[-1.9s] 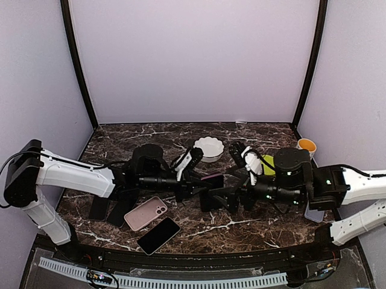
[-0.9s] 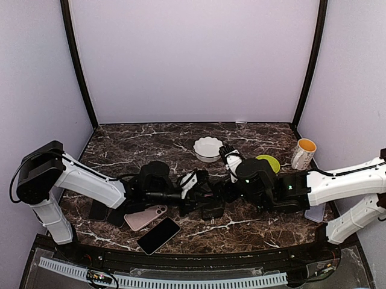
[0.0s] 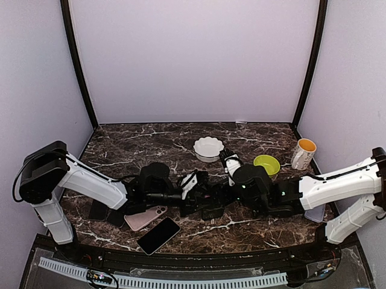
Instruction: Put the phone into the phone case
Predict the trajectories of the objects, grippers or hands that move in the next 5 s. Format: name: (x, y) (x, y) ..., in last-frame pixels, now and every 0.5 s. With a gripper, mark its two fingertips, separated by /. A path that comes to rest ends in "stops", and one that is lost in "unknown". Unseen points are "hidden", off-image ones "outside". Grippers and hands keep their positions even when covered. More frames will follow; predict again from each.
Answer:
dark phone with purple edge: (212, 205) (212, 206) (210, 205) (208, 204) (208, 204) (206, 182) (204, 177) (204, 181) (206, 185) (214, 185) (227, 194)
black phone case: (212, 207) (212, 207) (210, 205) (208, 204) (208, 204) (206, 182) (204, 177) (204, 181) (206, 185) (214, 185) (227, 194)
robot's left gripper: (214, 196)/(215, 203) (214, 198)/(215, 201) (211, 202)/(211, 204) (208, 195)/(208, 198) (207, 196)/(207, 198) (207, 186)/(207, 188) (206, 181)/(206, 184) (203, 170)/(203, 174) (204, 169)/(204, 171) (191, 147)/(202, 163) (166, 155)/(184, 167)
robot's right gripper: (206, 183)/(230, 172) (207, 182)/(231, 172) (224, 190)/(236, 170) (219, 200)/(222, 188) (217, 195)/(217, 194) (221, 173)/(221, 172) (213, 183)/(213, 179) (213, 189)/(213, 187) (215, 191)/(215, 189) (225, 183)/(225, 183) (232, 192)/(234, 193)

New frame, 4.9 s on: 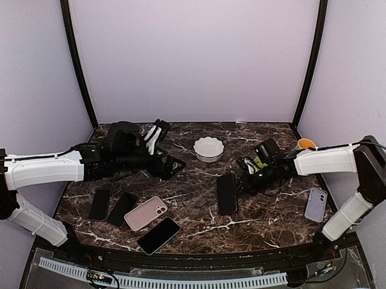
lavender phone case: (316, 205) (316, 205) (316, 205) (315, 203) (309, 197) (304, 191) (260, 207) (216, 233) (215, 224) (215, 213) (215, 213)
robot's left gripper: (167, 153)/(185, 164) (165, 157)/(182, 170) (164, 156)/(181, 168) (160, 152)/(177, 165) (160, 149)/(175, 162) (158, 148)/(172, 160) (157, 147)/(171, 158) (155, 146)/(169, 156) (153, 144)/(168, 154) (156, 155)/(170, 164) (156, 218)/(169, 237)
robot's right gripper: (232, 193)/(233, 194) (236, 190)/(248, 189) (233, 206)/(239, 205) (264, 183)/(277, 183) (306, 196)/(315, 199) (304, 180)/(305, 180) (237, 195)/(237, 195) (204, 223)/(204, 223) (205, 206)/(205, 206) (201, 188)/(217, 186) (218, 197)/(236, 193)

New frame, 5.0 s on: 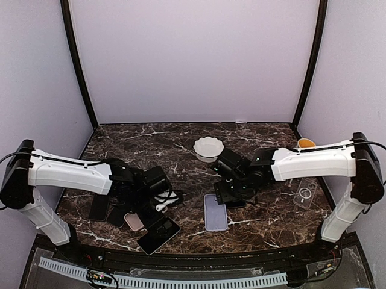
black phone with silver edge: (159, 235) (159, 235) (162, 226) (171, 202) (182, 174) (196, 175) (199, 176) (201, 172) (206, 165) (217, 204) (215, 208)
robot's left gripper: (156, 218)/(169, 237) (153, 228)/(165, 248) (153, 228)/(163, 244) (162, 199)/(175, 215) (175, 169)/(191, 186) (184, 176)/(192, 207) (196, 198)/(196, 199) (197, 182)/(198, 183) (194, 171)/(203, 185) (162, 177)/(181, 190) (161, 182)/(180, 196)
robot's right gripper: (218, 197)/(236, 193) (221, 198)/(239, 195) (222, 197)/(240, 193) (206, 183)/(221, 181) (179, 173)/(184, 172) (195, 173)/(196, 172) (195, 184)/(195, 182) (180, 169)/(201, 156) (185, 156)/(207, 149) (205, 193)/(224, 191) (204, 199)/(222, 198)

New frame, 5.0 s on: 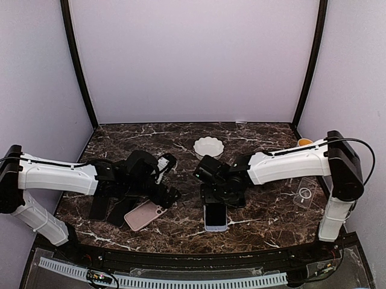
lavender phone case: (215, 213) (213, 214) (213, 214) (213, 214) (212, 214) (212, 214) (212, 213) (212, 213) (207, 215) stops
black phone with silver edge: (215, 208) (212, 210) (212, 209) (212, 209) (213, 211) (213, 211) (213, 212) (212, 212) (207, 214) stops
robot's left gripper: (161, 182)/(180, 196) (162, 182)/(181, 196) (168, 182)/(184, 195) (199, 175)/(205, 180) (205, 186)/(210, 193) (203, 185)/(208, 192) (189, 173)/(198, 184) (188, 215)/(191, 222) (194, 220)/(197, 226) (194, 220)/(197, 226) (184, 202)/(188, 208)
robot's right gripper: (204, 199)/(223, 198) (199, 202)/(220, 201) (200, 203)/(221, 200) (218, 235)/(226, 233) (215, 233)/(222, 232) (214, 233)/(222, 232) (218, 217)/(229, 216) (223, 217)/(229, 217) (216, 221)/(217, 221) (217, 222)/(218, 222) (221, 212)/(226, 211)

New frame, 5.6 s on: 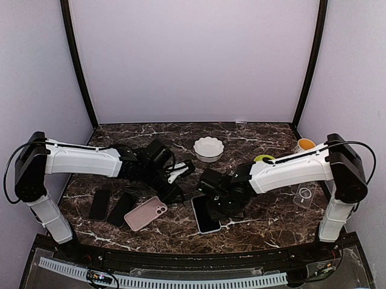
lavender phone case: (206, 215) (206, 215) (208, 212) (206, 197) (194, 173) (190, 181) (188, 184) (187, 183) (190, 181) (197, 179) (209, 193)
black phone with silver edge: (206, 214) (206, 214) (208, 211) (206, 197) (194, 173) (190, 181) (188, 185) (187, 183) (190, 182) (197, 179) (208, 193)
robot's left gripper: (179, 195)/(184, 201) (177, 190)/(183, 198) (176, 190)/(183, 197) (181, 179)/(193, 189) (199, 166)/(199, 166) (190, 172)/(189, 174) (190, 178)/(190, 181) (189, 175)/(189, 178) (191, 174)/(191, 176) (191, 161)/(194, 175) (160, 174)/(177, 182)
robot's right gripper: (213, 215)/(221, 213) (196, 227)/(221, 220) (197, 226)/(216, 220) (198, 198)/(219, 192) (192, 193)/(213, 182) (201, 183)/(215, 162) (195, 166)/(196, 165) (201, 195)/(203, 189) (197, 196)/(202, 185) (200, 174)/(201, 174) (211, 190)/(212, 190)

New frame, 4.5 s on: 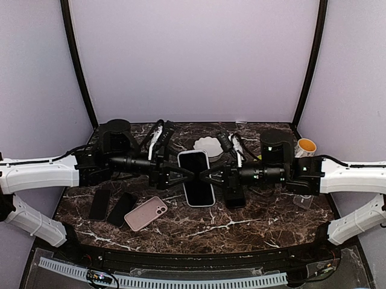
lavender phone case: (197, 179) (209, 193) (212, 198) (212, 198) (212, 198) (212, 198) (212, 197) (212, 192) (212, 186) (212, 182) (212, 182)
black phone with silver edge: (197, 179) (208, 193) (212, 198) (212, 198) (212, 198) (212, 198) (212, 197) (212, 191) (212, 186) (212, 181) (212, 181)
pink phone case: (146, 213) (146, 213) (146, 213) (149, 217) (170, 191) (184, 183) (224, 204) (230, 209) (236, 214) (234, 221) (218, 231)
robot's left gripper: (191, 161)/(194, 175) (160, 174)/(177, 182) (148, 193)/(158, 201) (150, 206)/(150, 206) (166, 174)/(166, 174) (170, 165)/(170, 165) (190, 191)/(196, 198) (213, 219)/(214, 221) (215, 199)/(216, 201) (203, 201)/(204, 208) (182, 184)/(187, 191)
robot's right gripper: (200, 174)/(201, 174) (211, 190)/(212, 190) (216, 185)/(226, 187) (223, 184)/(234, 184) (192, 178)/(205, 175) (184, 171)/(185, 171) (240, 197)/(241, 197) (259, 192)/(261, 193) (262, 187)/(263, 187) (239, 212)/(240, 212) (225, 215)/(235, 216)

